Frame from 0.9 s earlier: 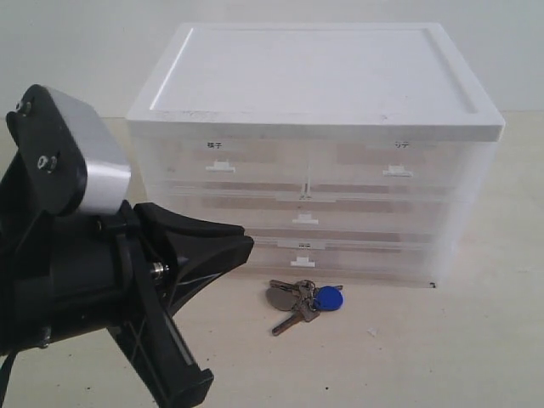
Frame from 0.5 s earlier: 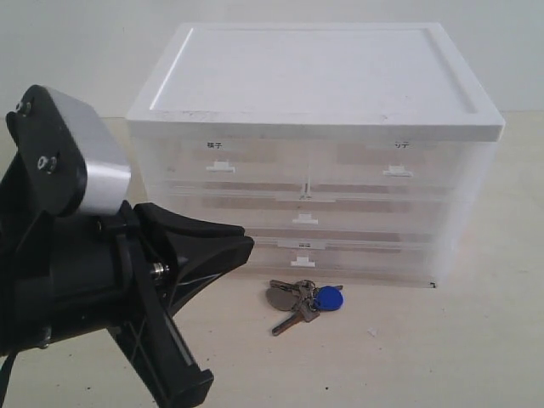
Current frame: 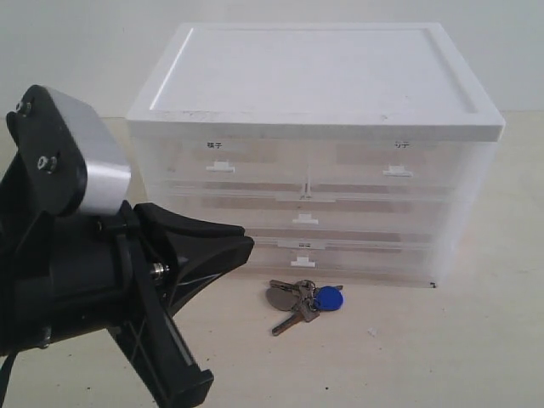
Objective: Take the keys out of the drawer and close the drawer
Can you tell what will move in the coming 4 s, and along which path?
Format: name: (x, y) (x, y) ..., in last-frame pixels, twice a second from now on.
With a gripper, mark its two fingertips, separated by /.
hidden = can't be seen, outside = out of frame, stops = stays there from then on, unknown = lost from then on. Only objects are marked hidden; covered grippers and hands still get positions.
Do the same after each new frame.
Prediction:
robot's left gripper: (243, 238)/(246, 243) (175, 328)/(178, 333) (76, 334)/(79, 339) outside outside outside stops

